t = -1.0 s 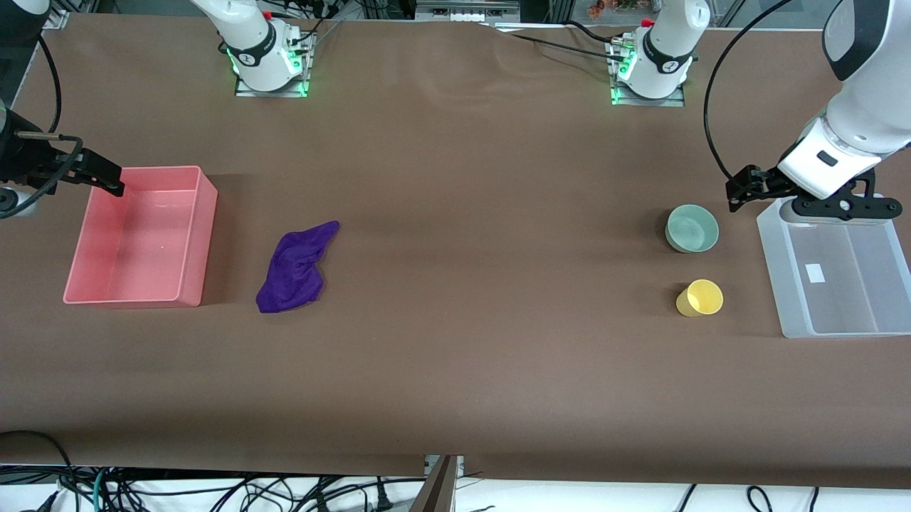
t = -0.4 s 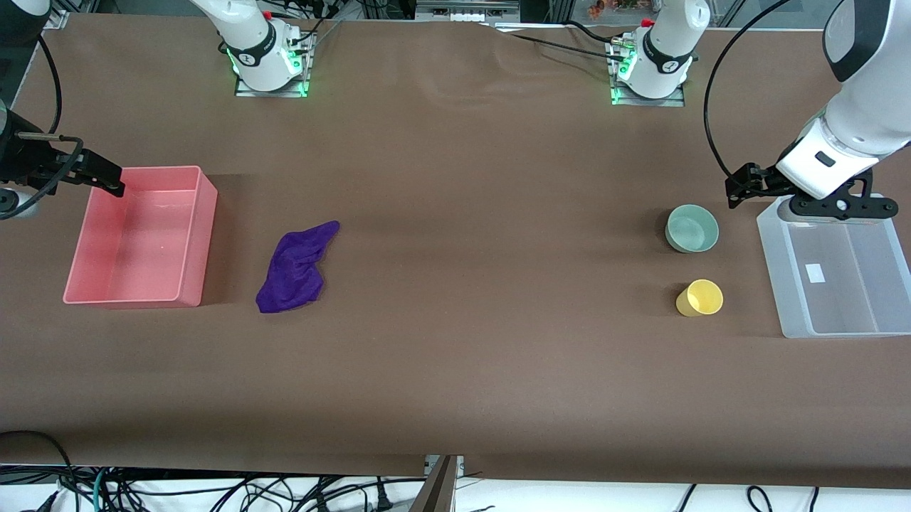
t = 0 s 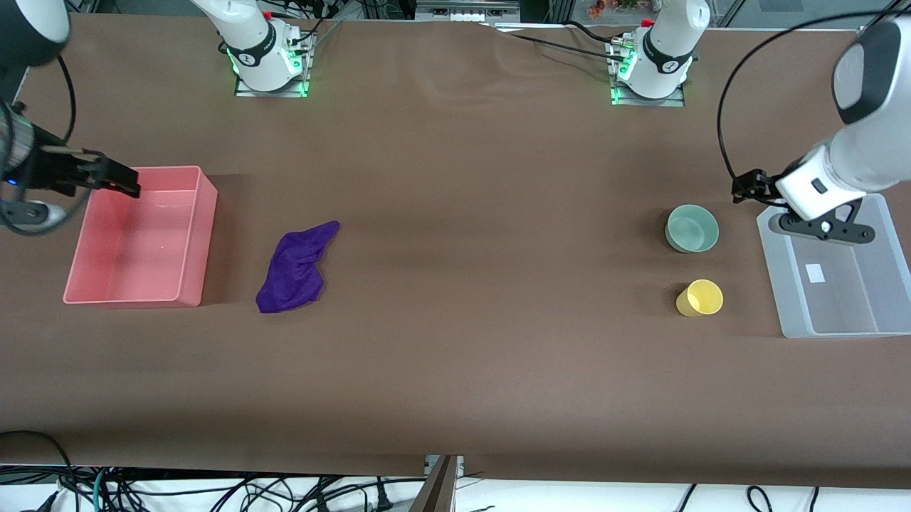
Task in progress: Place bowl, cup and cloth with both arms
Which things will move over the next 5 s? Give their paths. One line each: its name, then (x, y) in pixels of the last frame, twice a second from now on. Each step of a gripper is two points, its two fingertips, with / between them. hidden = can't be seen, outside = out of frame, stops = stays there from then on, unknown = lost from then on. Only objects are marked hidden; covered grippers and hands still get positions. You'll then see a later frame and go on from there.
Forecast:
purple cloth: (296, 267) (296, 267) (296, 267) (296, 267) (297, 266) (272, 261) (190, 240) (131, 229) (153, 235) (162, 238) (162, 238)
green bowl: (692, 228) (692, 228) (692, 228) (693, 230) (731, 226) (809, 239) (830, 258) (821, 267) (821, 267) hidden hidden
robot's left gripper: (738, 198)/(788, 207) (717, 226)/(757, 238) (703, 236)/(733, 249) (710, 241)/(715, 243) (753, 239)/(754, 239) (851, 250)/(852, 251) (849, 274)/(851, 274) (851, 276)/(871, 287) (829, 277)/(875, 298) (733, 301)/(772, 310) (706, 304)/(722, 305)
robot's right gripper: (77, 191)/(136, 192) (155, 234)/(204, 231) (243, 262)/(283, 263) (266, 277)/(303, 277) (284, 275)/(300, 275) (278, 273)/(280, 273) (176, 238)/(178, 238) (108, 229)/(110, 229) (128, 235)/(140, 232) (69, 240)/(114, 226) (88, 206)/(142, 192)

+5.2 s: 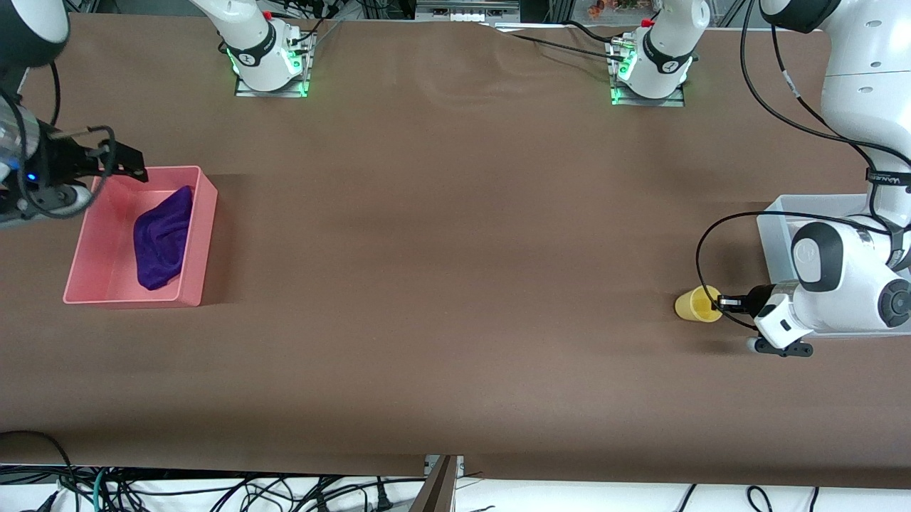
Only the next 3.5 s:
yellow cup: (697, 303) (759, 280) (850, 243) (834, 263) (828, 273) stops
robot's left gripper: (713, 304)/(716, 304) (783, 280)/(784, 280) (873, 245)/(874, 245) (854, 264)/(857, 264) (847, 262)/(882, 272) (813, 225)/(867, 238) (768, 199)/(824, 208) (763, 196)/(817, 196)
robot's right gripper: (85, 190)/(141, 176) (36, 171)/(101, 161) (43, 167)/(106, 162) (51, 171)/(112, 166) stops

